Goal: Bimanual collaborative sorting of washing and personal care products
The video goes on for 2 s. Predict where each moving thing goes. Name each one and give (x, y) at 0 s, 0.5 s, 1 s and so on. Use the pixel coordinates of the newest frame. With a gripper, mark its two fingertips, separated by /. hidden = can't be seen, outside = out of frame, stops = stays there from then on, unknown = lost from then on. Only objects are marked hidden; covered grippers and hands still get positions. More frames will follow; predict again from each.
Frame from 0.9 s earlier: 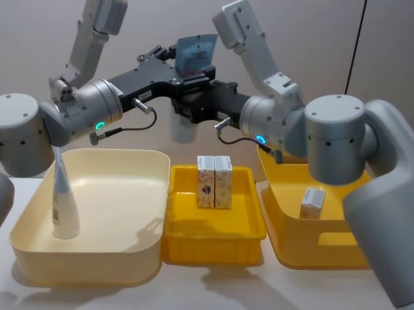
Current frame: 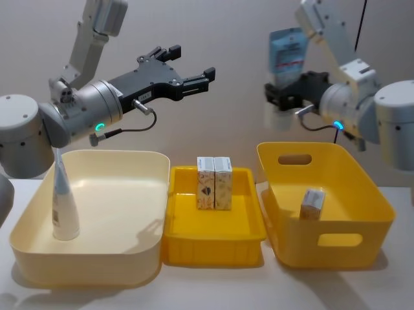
blue and white tube: (285, 79) (319, 95) (332, 135) (321, 171) (302, 195)
robot's right gripper: (244, 4)/outside (288, 16)/(312, 3) (299, 38)/(330, 21) (300, 45)/(338, 26) (302, 47)/(339, 27)

